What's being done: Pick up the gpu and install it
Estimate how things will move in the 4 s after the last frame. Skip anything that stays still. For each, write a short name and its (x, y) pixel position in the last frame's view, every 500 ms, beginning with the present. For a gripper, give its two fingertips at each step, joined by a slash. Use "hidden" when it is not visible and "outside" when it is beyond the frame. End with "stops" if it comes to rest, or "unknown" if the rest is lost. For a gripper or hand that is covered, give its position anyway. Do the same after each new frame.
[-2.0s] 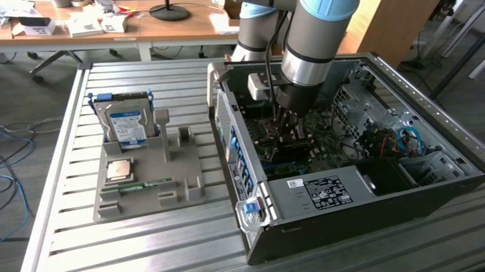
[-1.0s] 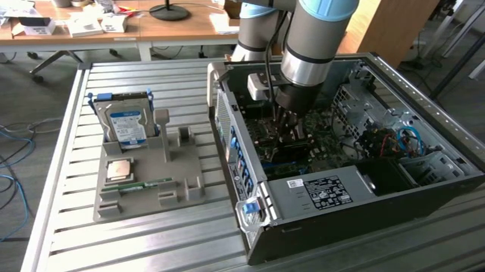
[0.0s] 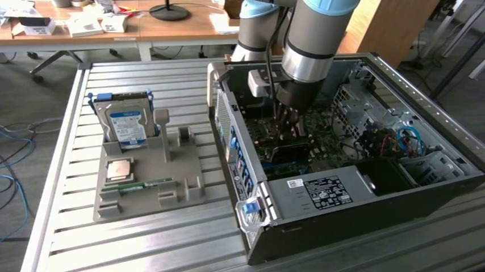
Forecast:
gripper: (280, 143)/(280, 143) (281, 139)/(281, 139) (282, 135)/(282, 135) (283, 131)/(283, 132) (284, 128)/(284, 128) (285, 125)/(285, 126) stops

